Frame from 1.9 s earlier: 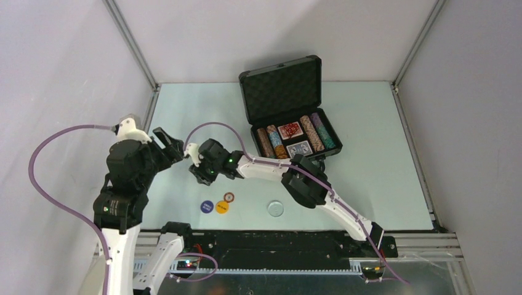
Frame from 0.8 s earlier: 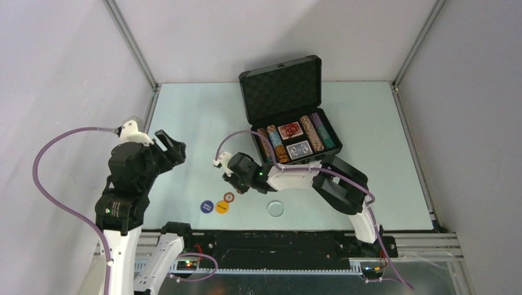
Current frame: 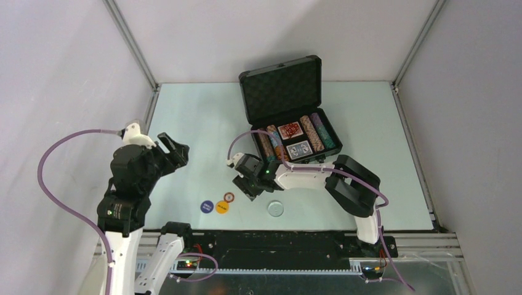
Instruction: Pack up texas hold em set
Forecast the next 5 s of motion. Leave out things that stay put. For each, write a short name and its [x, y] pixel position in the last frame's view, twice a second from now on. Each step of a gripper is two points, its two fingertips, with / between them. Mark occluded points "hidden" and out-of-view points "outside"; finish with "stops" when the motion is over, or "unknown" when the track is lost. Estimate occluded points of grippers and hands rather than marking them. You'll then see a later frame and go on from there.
robot's right gripper: [249, 194]/[257, 185] [252, 194]/[256, 190] [249, 196]/[257, 187] [243, 190]/[251, 182] [246, 188]/[251, 182] [246, 188]/[252, 182] [241, 181]/[248, 174] [241, 182]/[250, 173] [243, 190]/[253, 180] stops

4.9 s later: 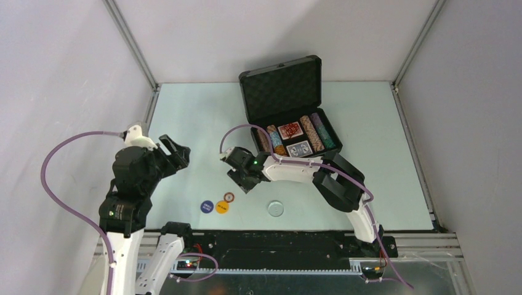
red and white poker chip: [229, 197] [229, 197] [229, 197] [229, 197] [229, 197] [229, 197] hidden hidden [232, 184] [233, 182] hidden
robot's left gripper: [170, 155]/[188, 147] [170, 155]/[188, 147] [172, 155]/[190, 147] [176, 156]/[193, 148] [176, 156]/[194, 149] [176, 156]/[194, 149] [176, 155]/[194, 148] [176, 155]/[194, 148] [177, 156]/[195, 149] stops
robot's right gripper: [245, 189]/[250, 183] [245, 187]/[251, 182] [244, 178]/[250, 172] [240, 188]/[249, 178] [221, 195]/[232, 184] [226, 197]/[237, 188] [236, 193]/[247, 185] [237, 191]/[244, 186] [240, 190]/[246, 186] [233, 186]/[245, 177] [227, 187]/[241, 176]

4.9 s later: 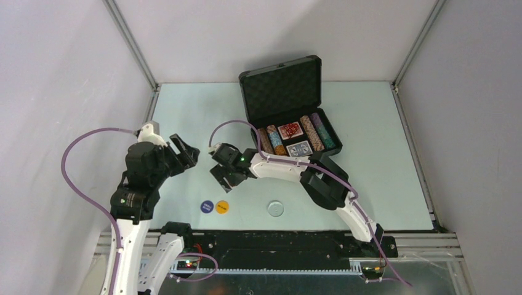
robot's right gripper: [227, 187]/[241, 176] [229, 185]/[238, 177] [230, 184]/[236, 178] [232, 183]/[238, 177] [233, 176]/[240, 170] [231, 176]/[244, 166] [230, 184]/[242, 175] [235, 182]/[243, 175] [236, 181]/[242, 176] [235, 176]/[241, 171] [230, 177]/[241, 168]

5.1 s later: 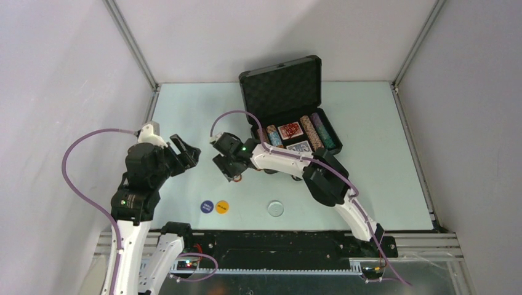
robot's left gripper: [182, 156]/[199, 149] [182, 156]/[199, 149] [182, 156]/[199, 149] [182, 156]/[199, 149] [182, 156]/[199, 149] [182, 156]/[199, 149] [182, 156]/[199, 149] [184, 156]/[200, 149] [191, 157]/[207, 149] [210, 153]/[222, 143] [231, 155]/[242, 145]
robot's right gripper: [229, 177]/[240, 168] [231, 180]/[242, 172] [233, 180]/[242, 173] [233, 180]/[240, 174] [234, 178]/[240, 173] [236, 171]/[242, 166] [266, 155]/[274, 152] [266, 160]/[273, 156] stops

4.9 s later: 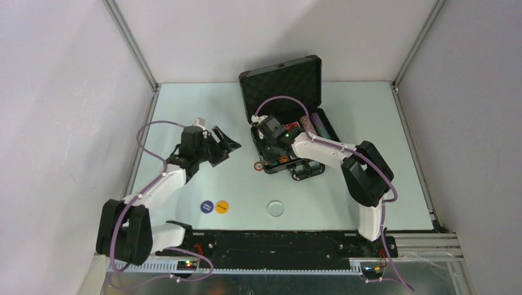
robot's left gripper: [229, 155]/[240, 145] [243, 155]/[252, 145] [244, 154]/[253, 144] [245, 154]/[254, 145] [251, 159]/[260, 149] [256, 157]/[262, 148] [258, 157]/[264, 149] [260, 157]/[265, 150] [262, 157]/[264, 154] stops

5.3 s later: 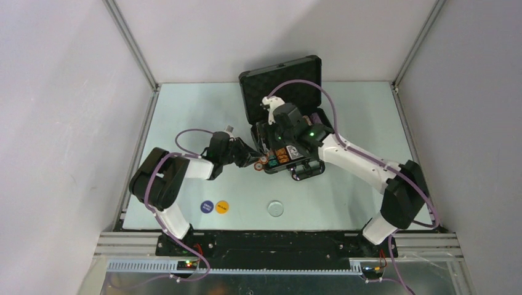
red and white poker chip: [263, 160] [263, 160] [267, 159] [274, 155] [275, 151] [279, 148] [282, 146] [284, 148] [287, 146] [293, 139] hidden
robot's left gripper: [262, 157]/[264, 155] [262, 156]/[263, 155] [262, 157]/[263, 156] [271, 153]/[271, 153] [269, 141]/[269, 141] [276, 140]/[276, 140] [277, 142]/[277, 142] [280, 146]/[280, 146] [281, 145]/[281, 145] [266, 143]/[273, 145] [242, 151]/[255, 151]
robot's right gripper: [260, 145]/[272, 139] [273, 156]/[285, 152] [275, 156]/[288, 152] [278, 153]/[291, 149] [296, 135]/[307, 136] [288, 143]/[290, 143] [289, 145]/[290, 144] [289, 145]/[289, 144] [286, 147]/[286, 147] [296, 137]/[296, 137] [294, 141]/[294, 141]

